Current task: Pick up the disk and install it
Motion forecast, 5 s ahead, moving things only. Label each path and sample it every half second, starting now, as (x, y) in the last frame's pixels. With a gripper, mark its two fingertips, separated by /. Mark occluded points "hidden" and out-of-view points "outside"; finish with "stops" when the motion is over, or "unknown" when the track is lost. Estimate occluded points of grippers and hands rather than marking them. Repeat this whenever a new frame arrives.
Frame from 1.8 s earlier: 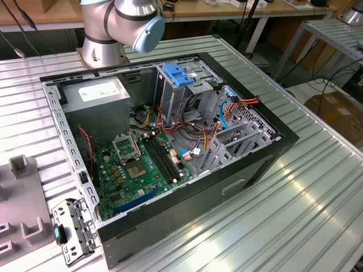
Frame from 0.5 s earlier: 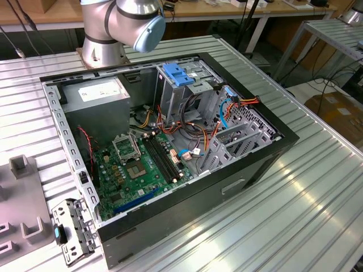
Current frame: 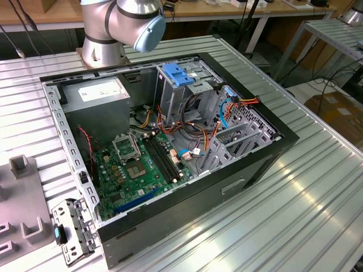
hard disk in blue caddy: hidden hidden hidden hidden (1, 90) (3, 82) (4, 76) (5, 70) (6, 64) (7, 59) (9, 54)

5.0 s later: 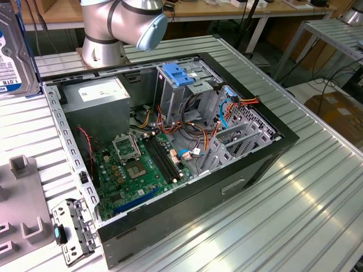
hard disk in blue caddy: (9, 54) (11, 53) (13, 53) (15, 54) (19, 54) (25, 53) (31, 53) (39, 52) (48, 51) (56, 50) (66, 49)
gripper: outside outside outside outside outside outside outside outside/(1, 43) (12, 30)/(15, 41) (26, 29)/(29, 40) (37, 28)/(41, 39)

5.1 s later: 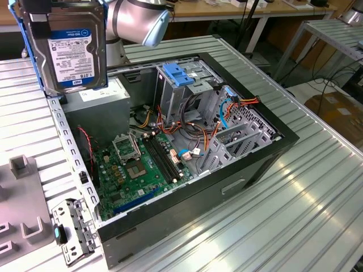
hard disk in blue caddy: (68, 49) (77, 49) (85, 48) (94, 48) (104, 47) (114, 47) (125, 45) (134, 44) stops
gripper: (40, 28)/(44, 38) (52, 27)/(57, 37) (58, 27)/(63, 37) (65, 29)/(70, 39) (74, 29)/(79, 39) (93, 27)/(98, 37) (108, 26)/(114, 35) (113, 25)/(119, 34) (117, 25)/(123, 34) stops

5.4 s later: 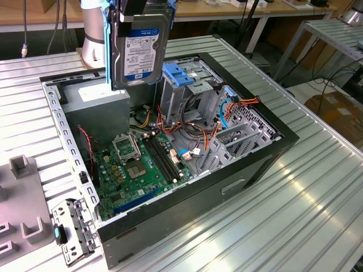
hard disk in blue caddy: (137, 45) (139, 48) (141, 50) (143, 53) (144, 54) (146, 55) (148, 58) (150, 61) (153, 64) (155, 66) (162, 70)
gripper: (118, 26)/(125, 35) (120, 29)/(127, 38) (122, 31)/(129, 41) (125, 34)/(131, 43) (125, 35)/(132, 45) (126, 35)/(133, 45) (126, 36)/(133, 45) (129, 39)/(136, 49) (132, 43)/(140, 53) (136, 47)/(143, 58) (139, 50)/(147, 61)

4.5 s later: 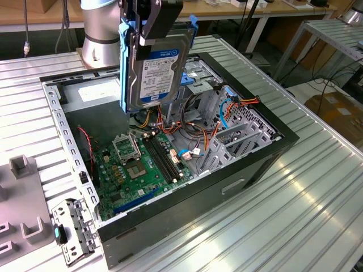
hard disk in blue caddy: (155, 66) (162, 70) (169, 74) (176, 77) (182, 79) (193, 76) (201, 78) (209, 80) (216, 82) (224, 84) (232, 87)
gripper: (136, 47)/(143, 58) (139, 50)/(147, 61) (147, 49)/(155, 59) (159, 57)/(168, 68) (164, 61)/(173, 72) (173, 59)/(183, 70) (185, 57)/(194, 68) (193, 64)/(202, 75) (200, 68)/(210, 79) (211, 67)/(221, 78) (220, 69)/(231, 80)

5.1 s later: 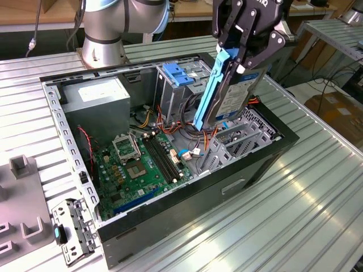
hard disk in blue caddy: (233, 87) (238, 89) (243, 91) (247, 94) (251, 96) (251, 99) (251, 101) (250, 104) (249, 107) (248, 110) (246, 113)
gripper: (221, 70)/(232, 81) (227, 75)/(238, 86) (240, 75)/(251, 85) (244, 79)/(254, 89) (244, 82)/(254, 92) (244, 86)/(254, 96) (245, 88)/(255, 99) (244, 92)/(253, 102) (243, 93)/(253, 103) (242, 94)/(252, 104) (240, 98)/(250, 108)

